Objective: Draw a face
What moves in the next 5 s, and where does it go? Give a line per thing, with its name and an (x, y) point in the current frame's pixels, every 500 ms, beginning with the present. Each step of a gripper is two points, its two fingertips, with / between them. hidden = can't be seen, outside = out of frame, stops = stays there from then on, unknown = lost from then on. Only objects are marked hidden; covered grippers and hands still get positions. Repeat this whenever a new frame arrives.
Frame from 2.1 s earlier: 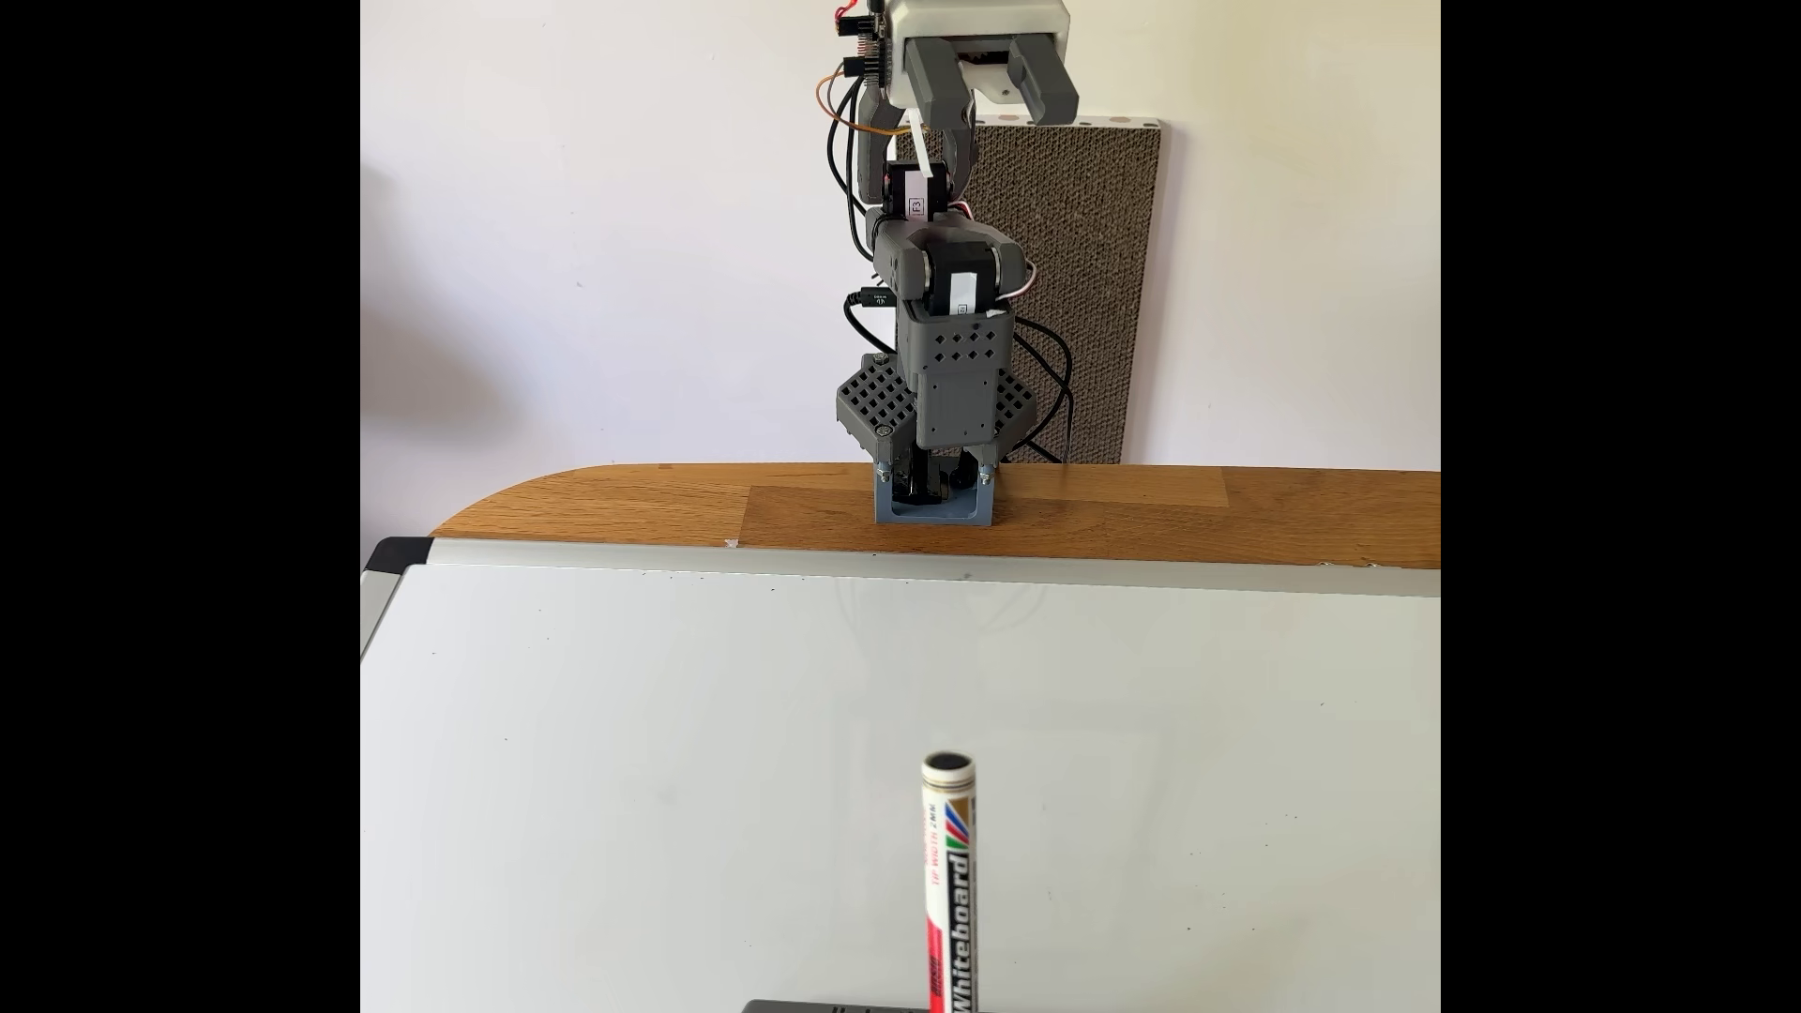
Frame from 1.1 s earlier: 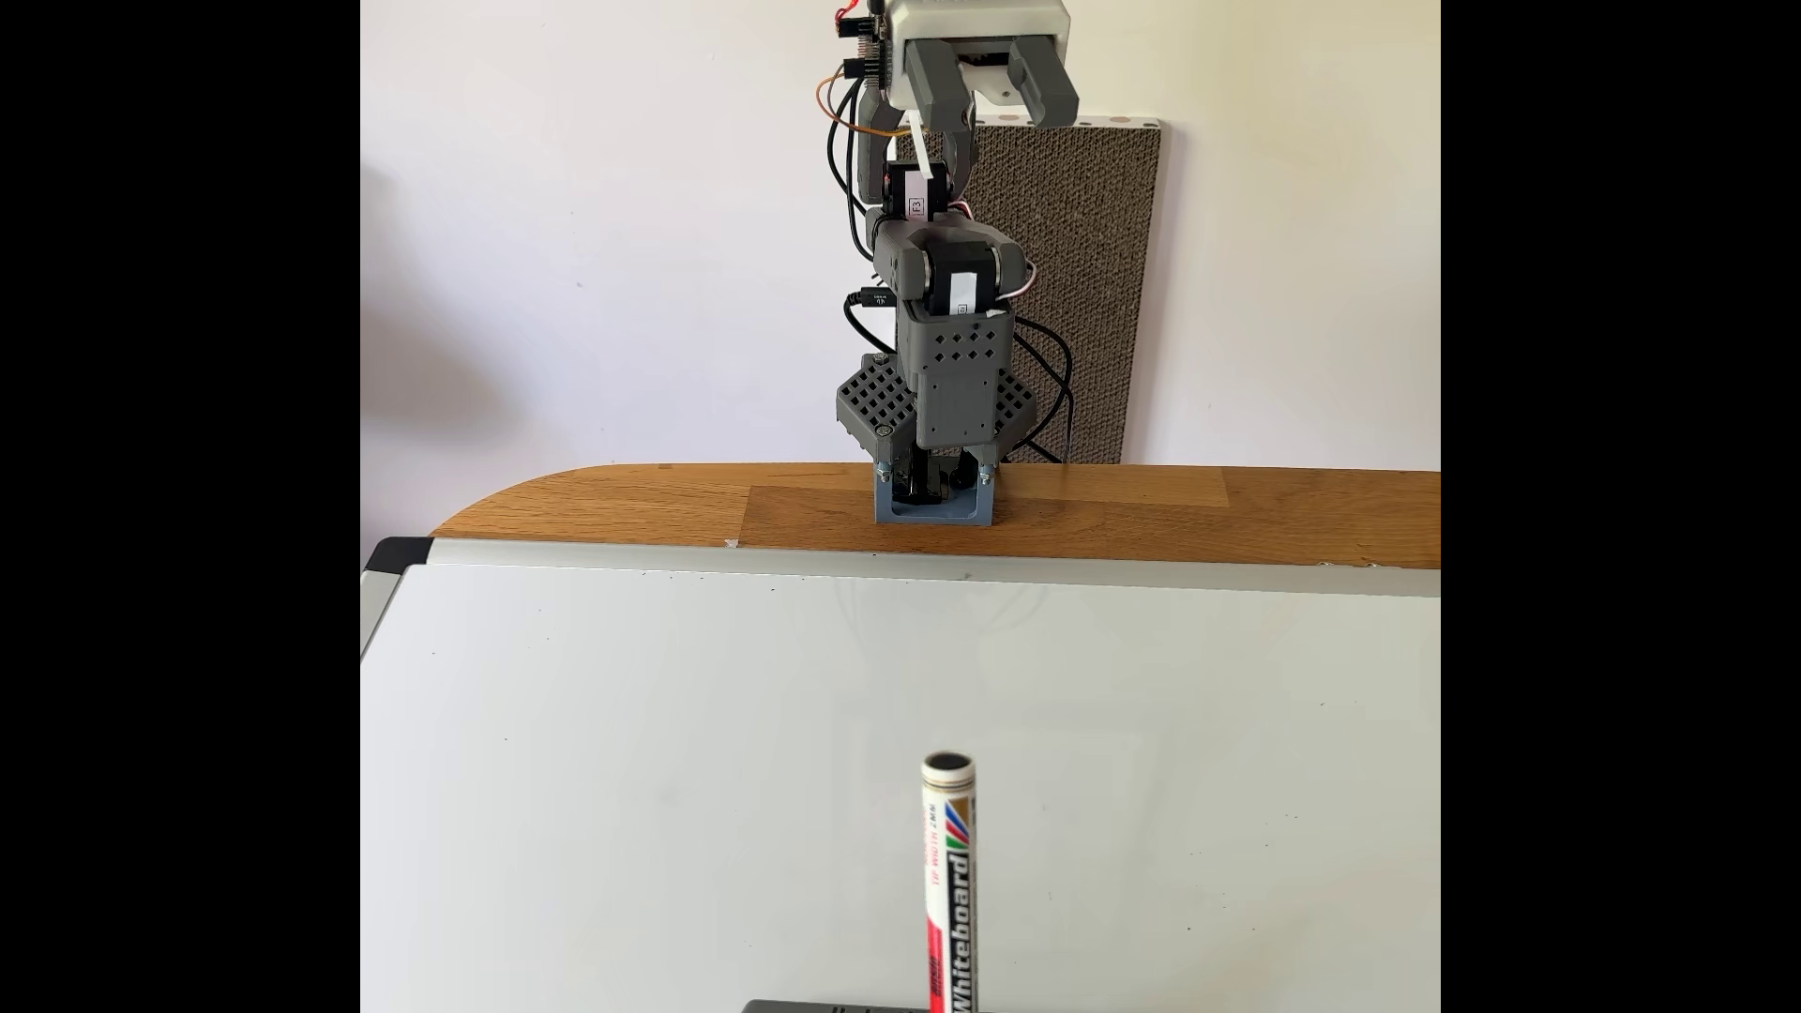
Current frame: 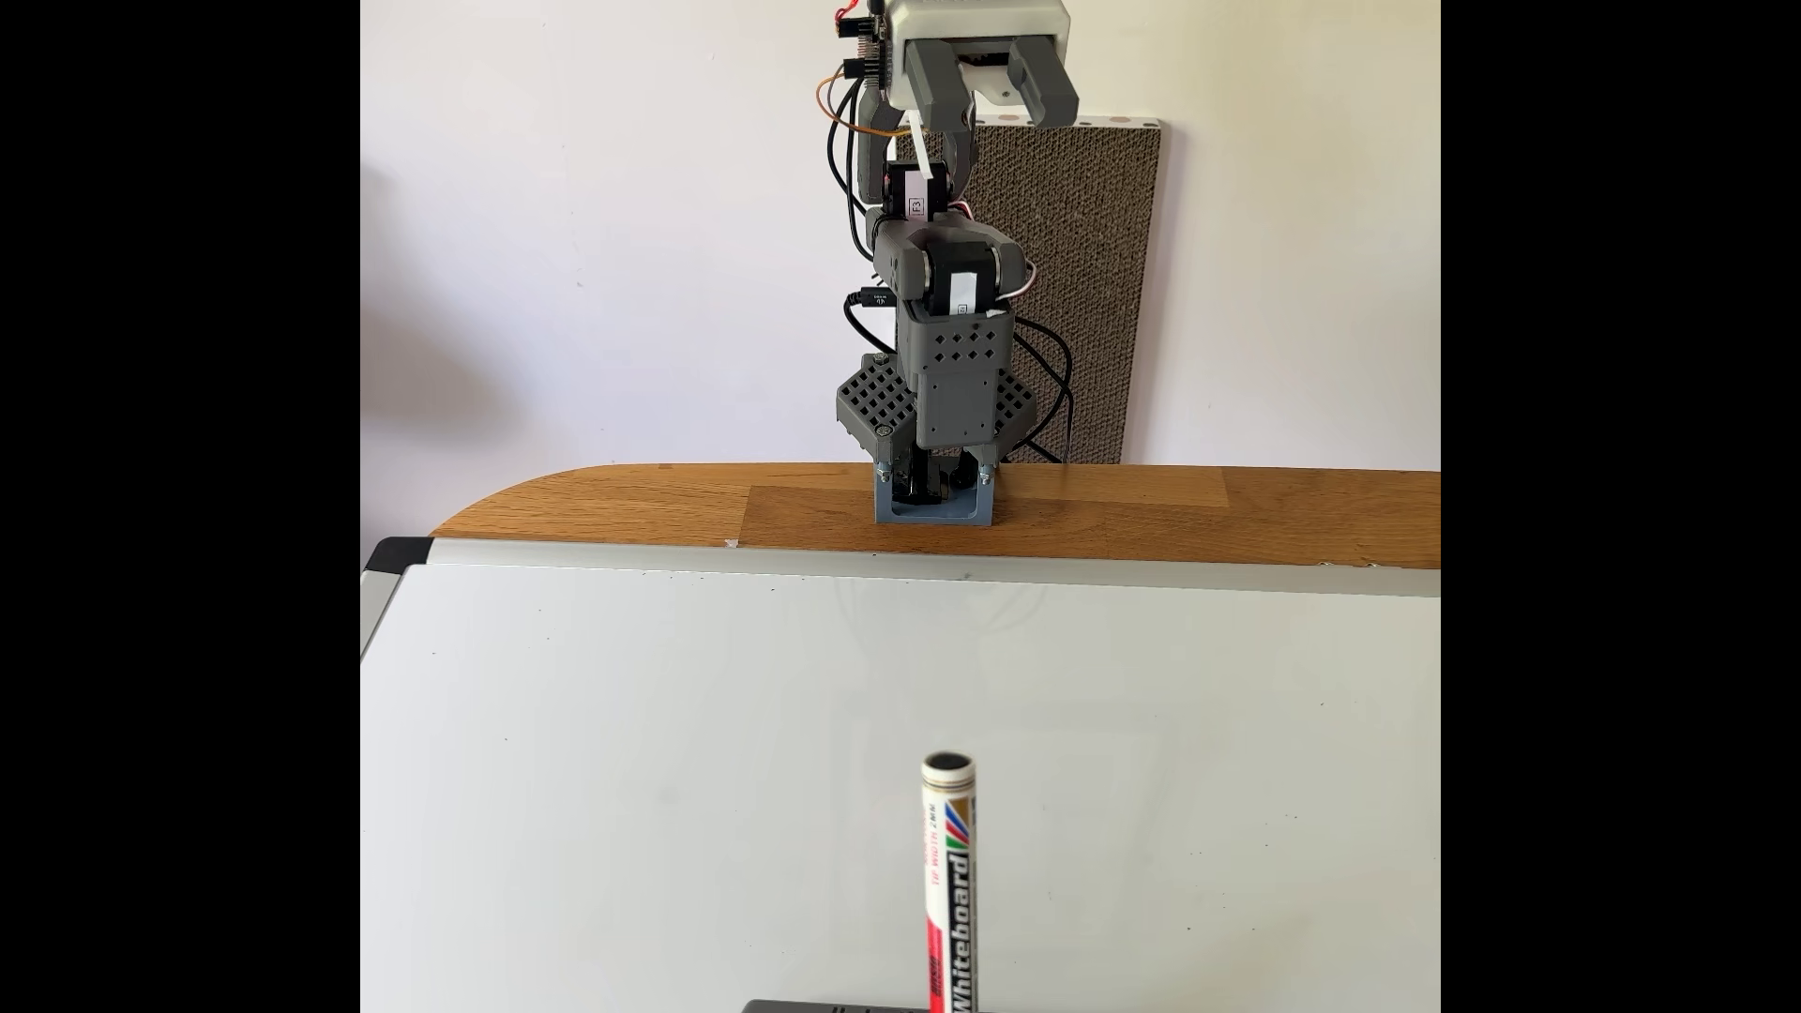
gripper: (992, 52)/(956, 275) (992, 52)/(957, 275) (1032, 16)/(984, 260) (1034, 300)/(980, 447) (1007, 574)/(953, 595) (1033, 691)/(966, 642) (974, 744)/(916, 680) (963, 744)/(909, 678) (964, 741)/(900, 658) (967, 736)/(884, 645) (965, 746)/(885, 656)

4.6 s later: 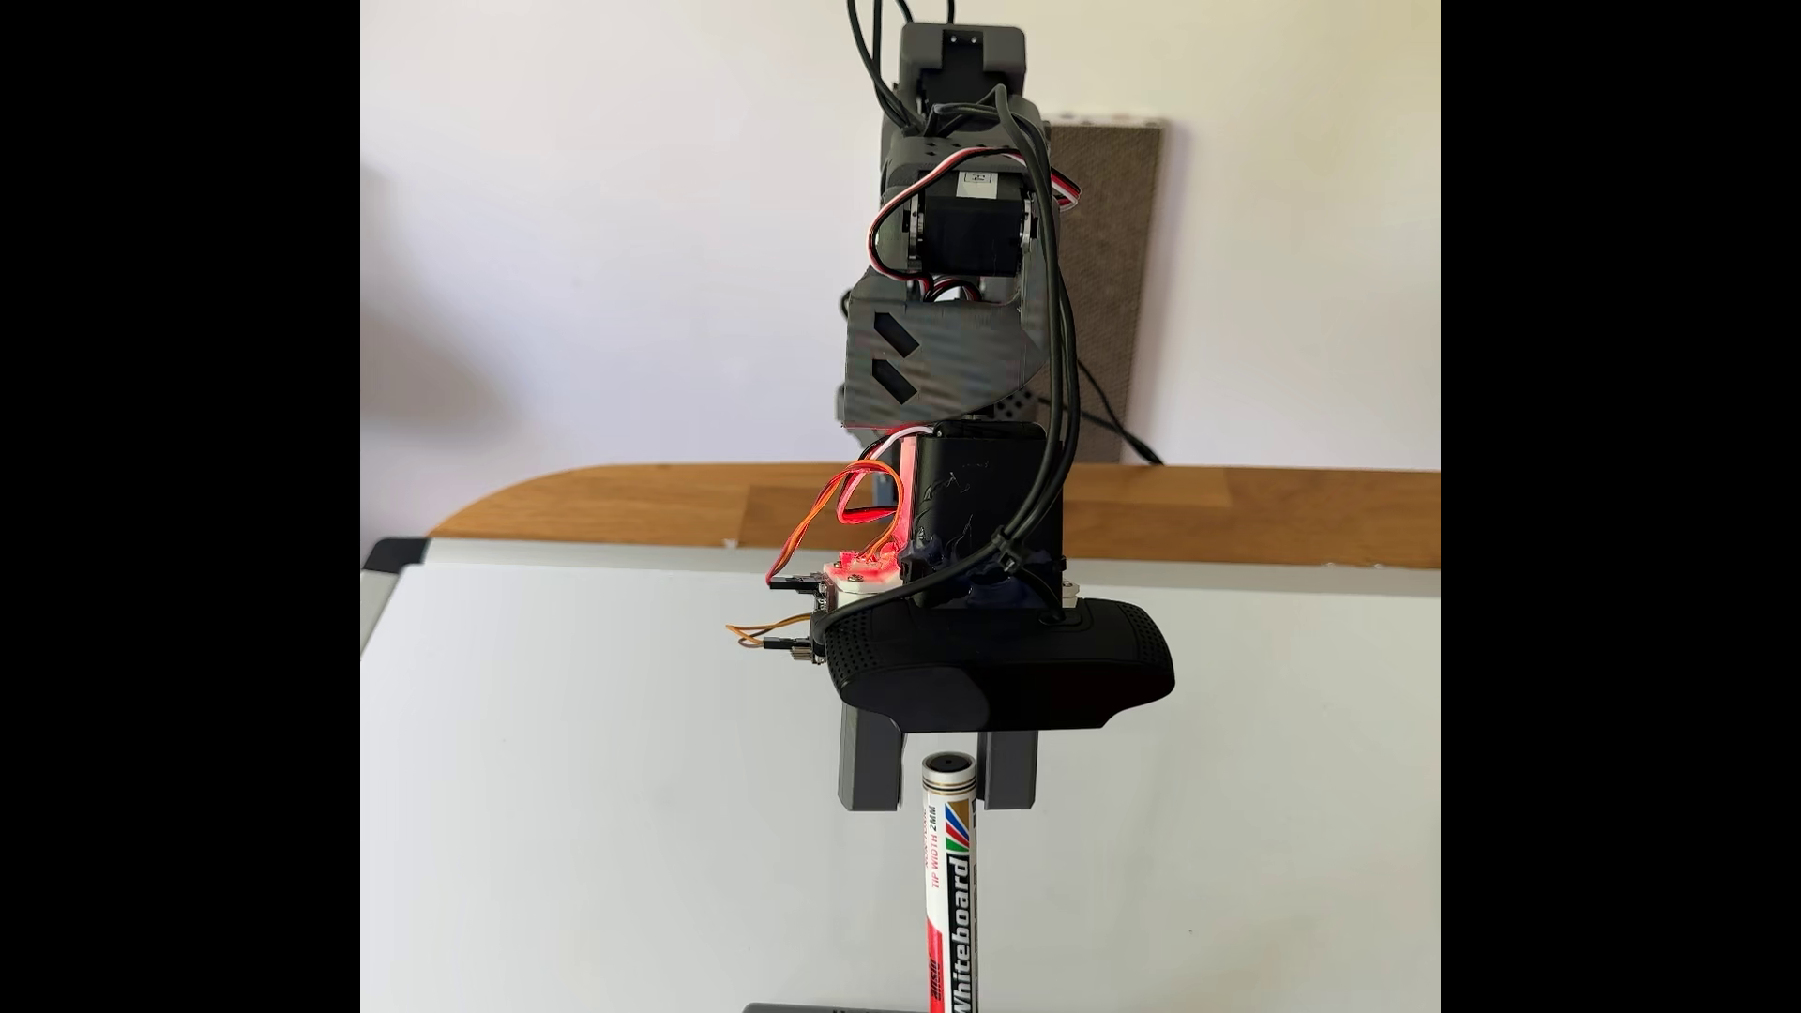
whiteboard marker: (954, 937) (954, 937) (954, 937) (954, 937) (954, 937) (955, 937) (957, 937) (959, 937) (960, 937) (966, 910) (969, 831)
gripper: (967, 736)/(883, 645) (964, 754)/(885, 666) (966, 759)/(875, 672) (983, 777)/(885, 672) (979, 774)/(883, 661) (977, 775)/(883, 663) (973, 819)/(912, 741) (974, 830)/(952, 804) (976, 822)/(974, 821) (978, 822)/(977, 821) (996, 711)/(994, 710)

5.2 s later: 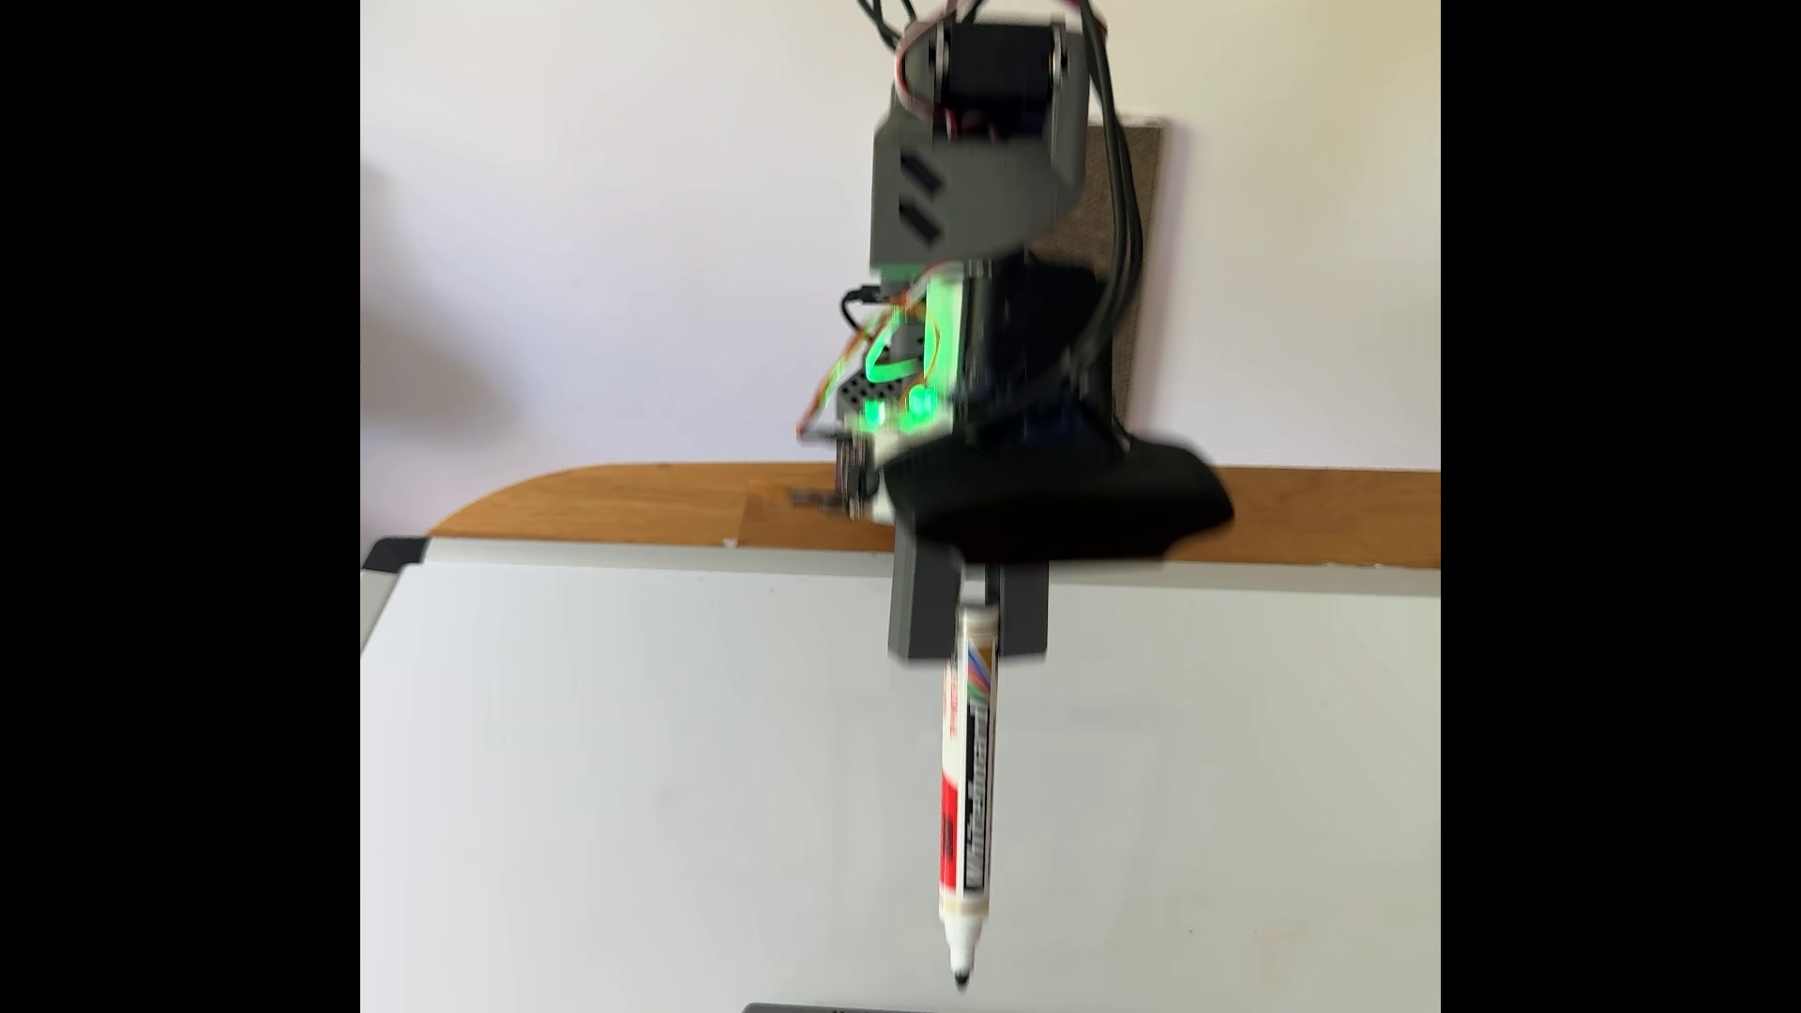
whiteboard marker: (968, 791) (1083, 582) (1103, 689) (1144, 740) (1167, 775) (1162, 779) (1139, 731) (1077, 707) (953, 732) (919, 767) (904, 772)
gripper: (994, 660)/(992, 659) (1089, 454)/(1087, 454) (1139, 577)/(1136, 577) (1207, 653)/(1204, 653) (1211, 672)/(1208, 672) (1200, 687)/(1197, 687) (1169, 629)/(1165, 629) (1139, 592)/(1136, 592) (978, 626)/(974, 625) (964, 687)/(960, 686) (934, 686)/(930, 686)

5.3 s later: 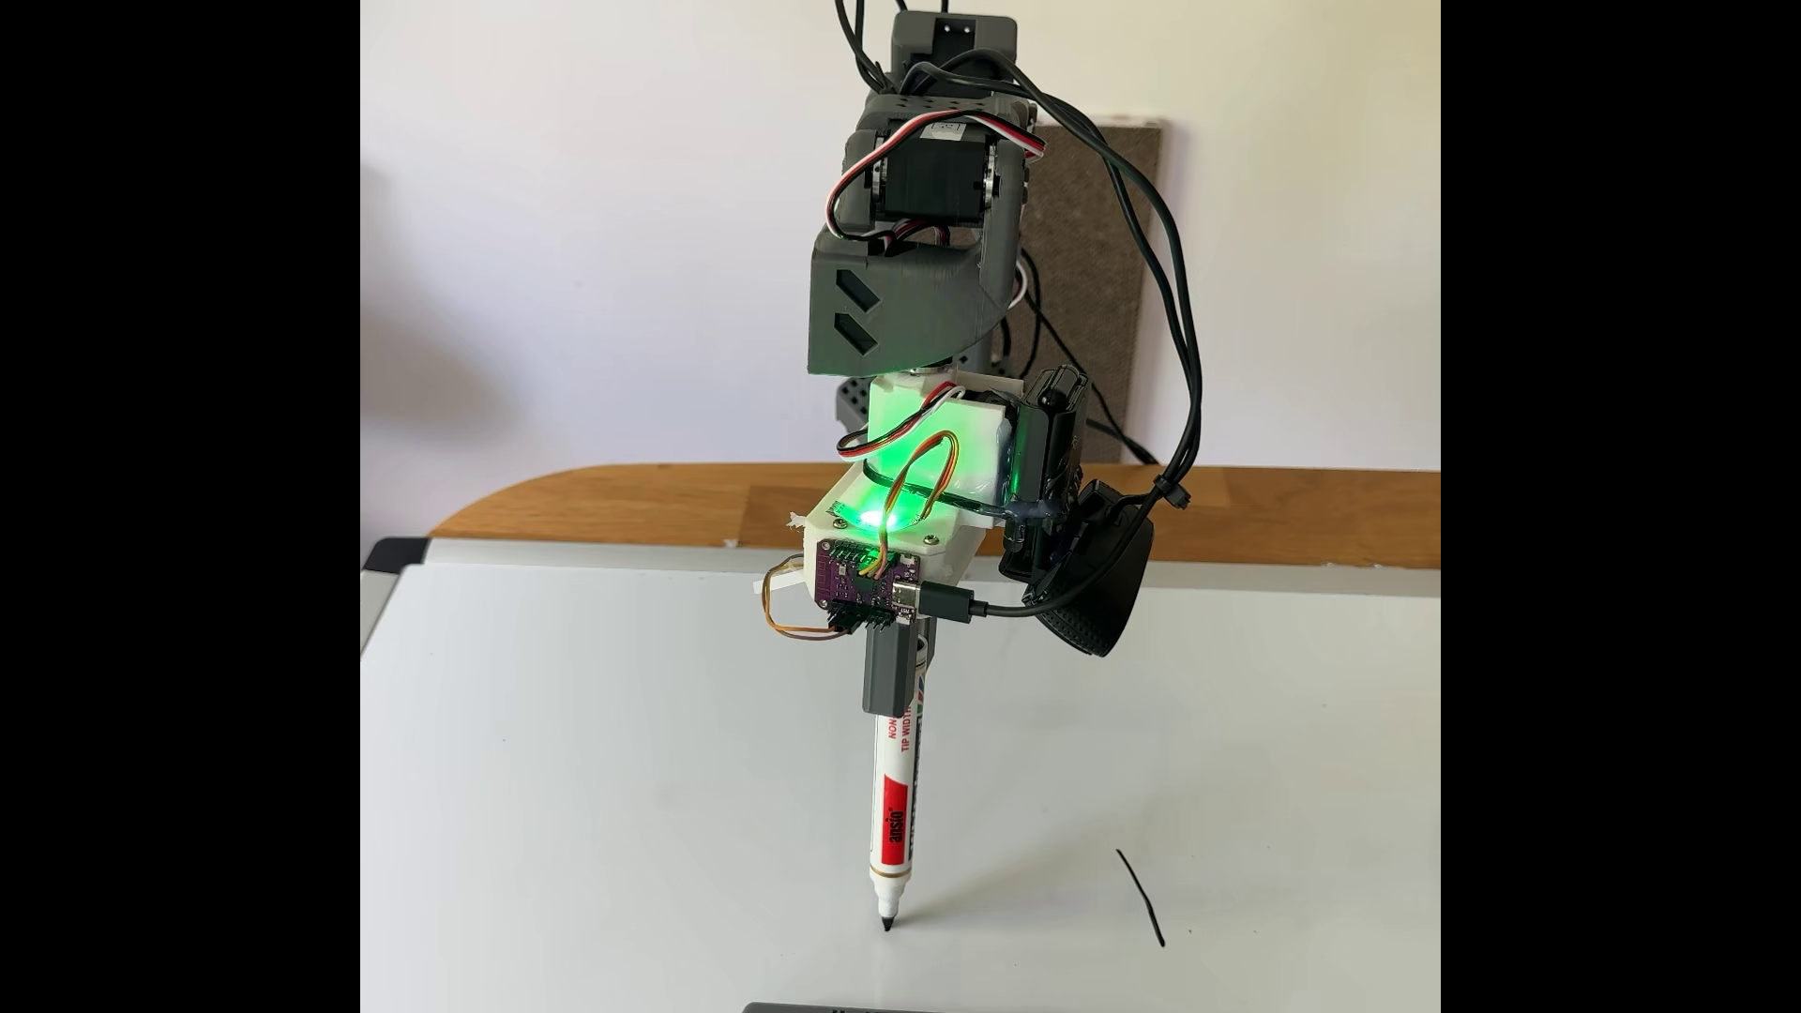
whiteboard marker: (895, 771) (895, 768) (897, 717) (969, 652) (1103, 576) (1174, 569) (1176, 612) (1170, 635) (1176, 640) (1164, 671) (1070, 680)
gripper: (934, 688)/(931, 688) (934, 675)/(931, 675) (934, 635)/(931, 634) (942, 589)/(939, 588) (1164, 442)/(1161, 442) (1203, 438)/(1200, 438) (1196, 511)/(1194, 511) (1206, 519)/(1203, 518) (1212, 519)/(1210, 519) (1171, 553)/(1171, 553) (1075, 569)/(1075, 569)

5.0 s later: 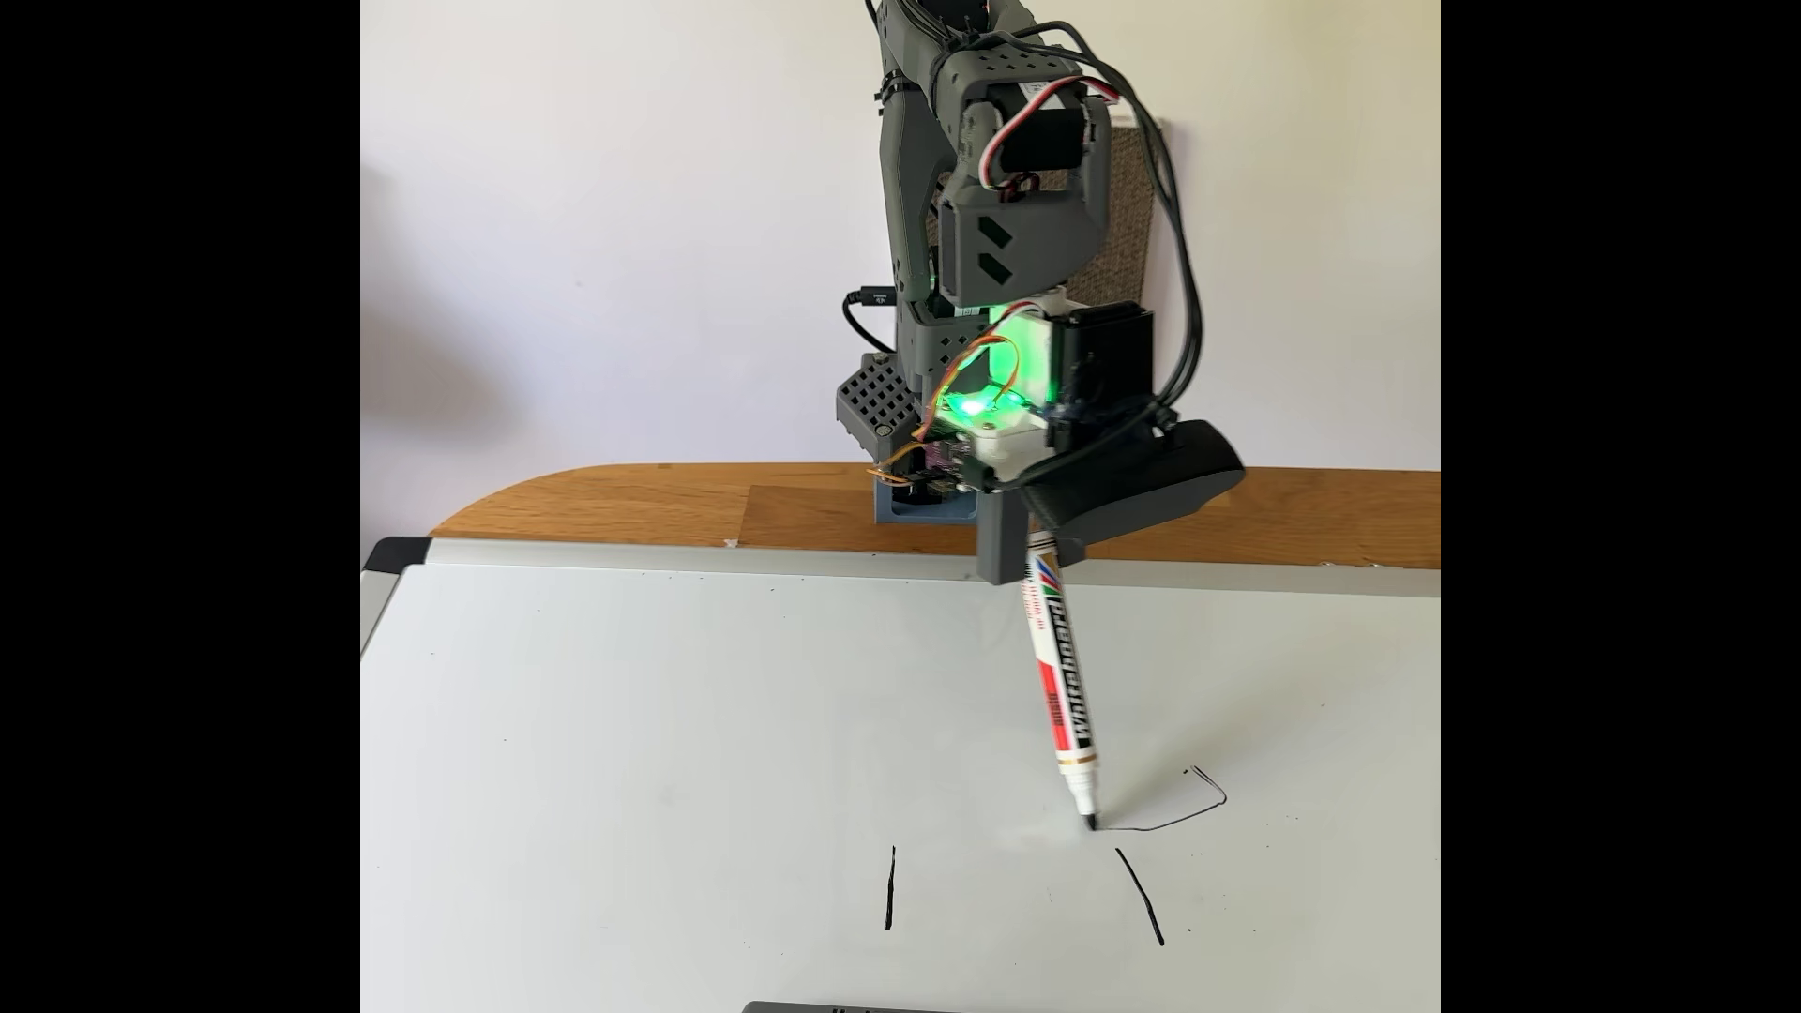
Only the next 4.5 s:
whiteboard marker: (1064, 681) (961, 667) (894, 656) (850, 648) (870, 515) (931, 301) (992, 86) (1008, 10) (1007, 82) (1010, 166)
gripper: (1068, 568)/(1067, 568) (995, 551)/(995, 551) (911, 549)/(911, 549) (865, 544)/(864, 544) (888, 480)/(888, 480) (1029, 321)/(1029, 322) (1015, 29)/(1015, 30) outside (996, 92)/(996, 92) unknown

